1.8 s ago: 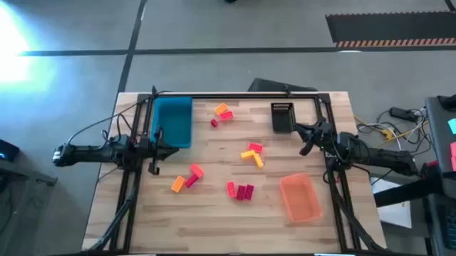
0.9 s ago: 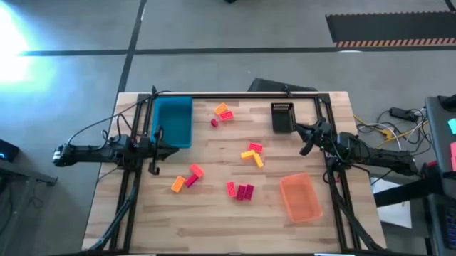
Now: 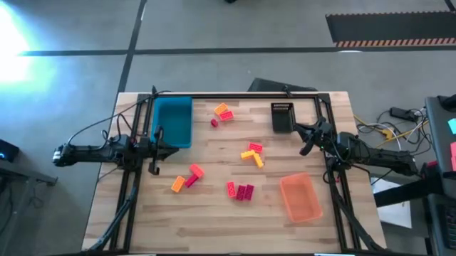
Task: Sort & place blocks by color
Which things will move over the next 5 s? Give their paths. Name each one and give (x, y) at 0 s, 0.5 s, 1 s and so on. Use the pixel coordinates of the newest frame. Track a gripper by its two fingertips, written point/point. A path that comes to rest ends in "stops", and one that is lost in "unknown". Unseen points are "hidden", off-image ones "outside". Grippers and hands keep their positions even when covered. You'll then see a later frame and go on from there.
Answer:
robot's left gripper: (180, 150)/(180, 150) (180, 150)/(180, 150) (178, 149)/(178, 149) (175, 146)/(175, 146) (169, 138)/(169, 138) (165, 121)/(165, 121) (158, 117)/(158, 117) (161, 118)/(161, 118) stops
robot's right gripper: (293, 126)/(293, 126) (293, 126)/(293, 126) (293, 126)/(293, 126) (294, 124)/(294, 124) (294, 124)/(294, 123) (283, 119)/(283, 119) (268, 115)/(268, 115) (249, 125)/(251, 118) (245, 149)/(245, 142) (244, 159)/(243, 154) (243, 159)/(243, 155)

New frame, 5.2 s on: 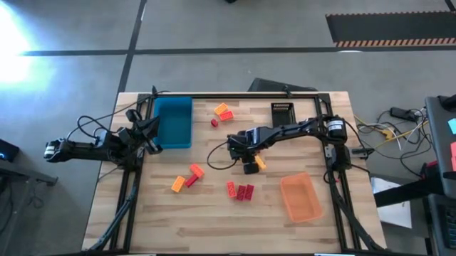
robot's left gripper: (163, 118)/(163, 118) (163, 118)/(163, 118) (163, 118)/(163, 118) (164, 119)/(164, 119) (164, 119)/(164, 119) (164, 119)/(164, 119) (170, 121)/(170, 121) (174, 118)/(174, 118) (204, 117)/(204, 117) (209, 114)/(209, 114) (211, 122)/(211, 123)
robot's right gripper: (243, 158)/(243, 156) (241, 152)/(240, 149) (278, 173)/(279, 171) (296, 191)/(302, 184) (267, 163)/(274, 157) (256, 149)/(261, 141) (248, 150)/(249, 141) (241, 142)/(243, 133) (256, 130)/(258, 121) (263, 129)/(265, 122) (263, 130)/(264, 124)

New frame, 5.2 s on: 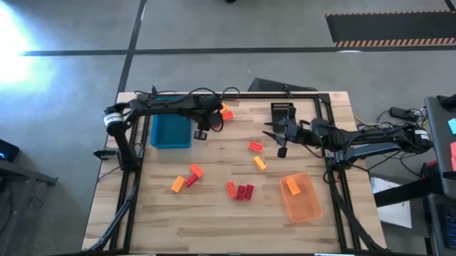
small dark red brick: (214, 123) hidden hidden hidden hidden hidden hidden hidden (166, 129) hidden hidden
robot's left gripper: (211, 121)/(210, 125) (216, 119)/(214, 125) (217, 120)/(214, 125) (217, 121)/(216, 123) (218, 112)/(217, 115) (184, 100)/(185, 103) (167, 116)/(169, 118) (166, 118)/(170, 122) (173, 116)/(177, 121) (191, 126)/(194, 133) (199, 146)/(200, 154)
robot's right gripper: (263, 130)/(264, 124) (263, 130)/(264, 124) (263, 130)/(264, 124) (263, 130)/(264, 124) (263, 130)/(264, 124) (263, 130)/(264, 124) (263, 130)/(264, 124) (263, 129)/(264, 124) (262, 132)/(264, 126) (259, 131)/(261, 126) (247, 132)/(249, 127)

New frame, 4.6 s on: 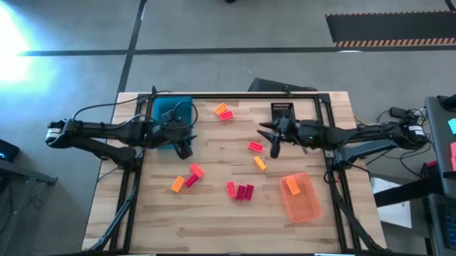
yellow toy brick: (178, 184) hidden hidden hidden hidden hidden hidden hidden hidden (183, 167) (195, 165)
robot's left gripper: (195, 128)/(197, 135) (199, 154)/(200, 161) (175, 177)/(179, 183) (173, 186)/(178, 192) (173, 186)/(180, 194) (174, 182)/(181, 190) (174, 180)/(182, 188) (175, 181)/(182, 188) (177, 183)/(180, 187) (178, 175)/(182, 179) (196, 161)/(198, 167)
robot's right gripper: (257, 129)/(259, 124) (246, 133)/(248, 128) (238, 135)/(240, 130) (237, 134)/(238, 129) (237, 134)/(238, 129) (237, 134)/(238, 129) (237, 134)/(238, 129) (237, 134)/(238, 129) (237, 134)/(238, 129) (236, 139)/(237, 134) (230, 145)/(230, 139)

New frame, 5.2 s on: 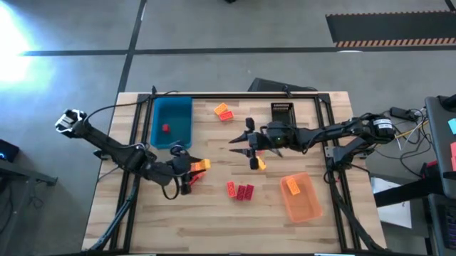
yellow toy brick: (203, 164) (210, 159) (211, 157) (212, 155) (212, 154) (212, 154) (218, 154) (224, 151) hidden hidden hidden
robot's left gripper: (205, 162)/(206, 168) (211, 155)/(213, 162) (212, 153)/(214, 160) (212, 152)/(214, 159) (212, 151)/(214, 160) (212, 151)/(214, 161) (210, 153)/(213, 166) (205, 149)/(210, 160) stops
robot's right gripper: (230, 149)/(229, 143) (234, 150)/(233, 144) (226, 155)/(224, 143) (211, 162)/(207, 147) (208, 159)/(206, 152) (209, 159)/(207, 152) (213, 159)/(211, 153) (228, 140)/(229, 134) (254, 105)/(258, 101) (267, 102)/(271, 99) (267, 101)/(272, 98)

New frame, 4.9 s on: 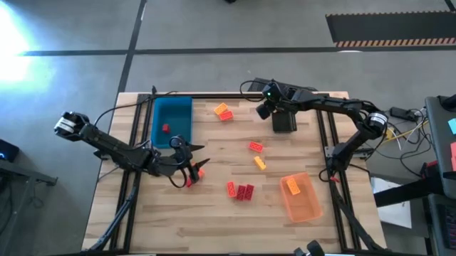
yellow toy brick: hidden hidden hidden hidden hidden hidden (291, 140) (302, 164) (305, 185) (301, 195) (301, 199)
robot's right gripper: (267, 101)/(271, 98) (271, 102)/(275, 100) (276, 106)/(281, 103) (277, 106)/(282, 103) (279, 108)/(283, 104) (279, 105)/(283, 102) (286, 151)/(289, 147) (300, 178)/(304, 174) (297, 184)/(302, 179) (279, 172)/(284, 164) (263, 149)/(268, 140)

